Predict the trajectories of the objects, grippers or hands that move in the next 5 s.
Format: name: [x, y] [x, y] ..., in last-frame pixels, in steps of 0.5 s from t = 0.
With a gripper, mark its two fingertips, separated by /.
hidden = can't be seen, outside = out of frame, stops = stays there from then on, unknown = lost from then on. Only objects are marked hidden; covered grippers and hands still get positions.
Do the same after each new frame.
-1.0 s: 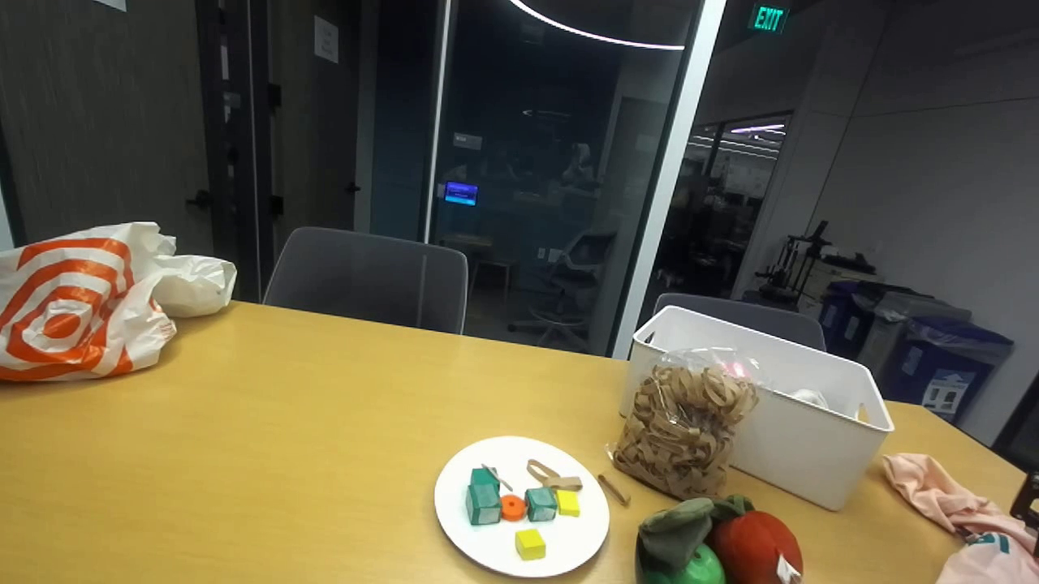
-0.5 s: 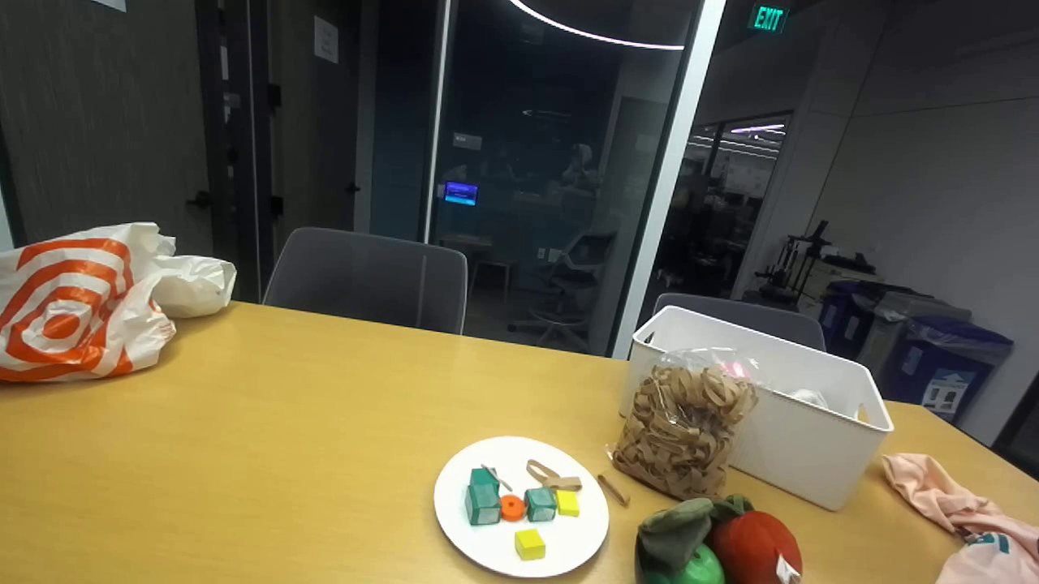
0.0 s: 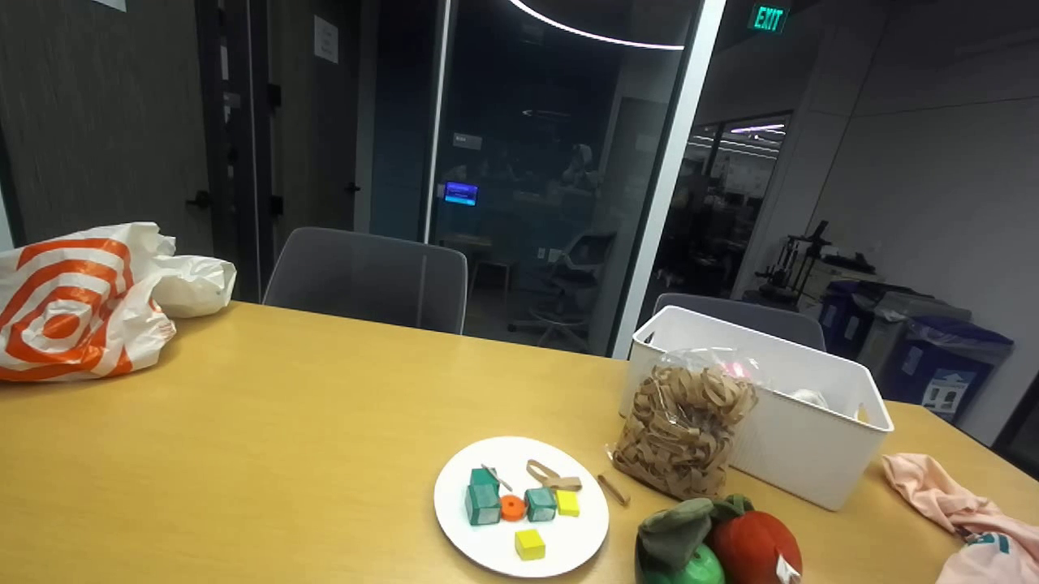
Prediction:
pink cloth garment: [976, 529] [976, 529] [976, 529] [976, 529] [976, 529] [976, 529] [976, 529] [973, 529] [956, 532] [940, 539] [940, 540]
gripper: outside outside outside outside outside outside outside [1016, 561]/[1015, 560] [903, 516]/[902, 516] [862, 526]/[862, 526] [904, 575]/[904, 574]

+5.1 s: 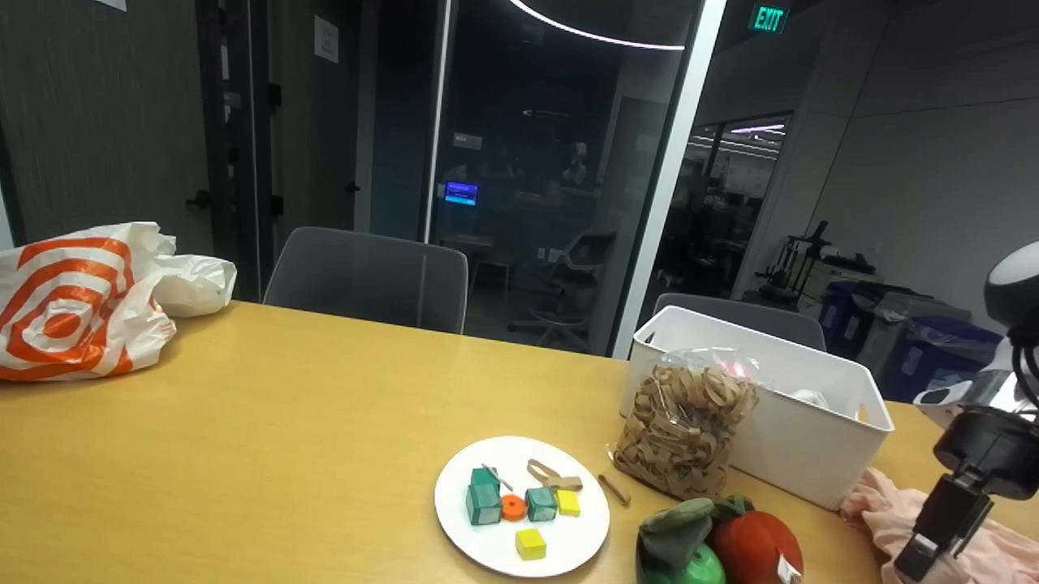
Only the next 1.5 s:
pink cloth garment: [940, 540] [931, 540] [916, 543] [916, 543]
gripper: [910, 580]/[910, 579] [917, 578]/[915, 568] [945, 549]/[920, 544] [1031, 538]/[975, 533]

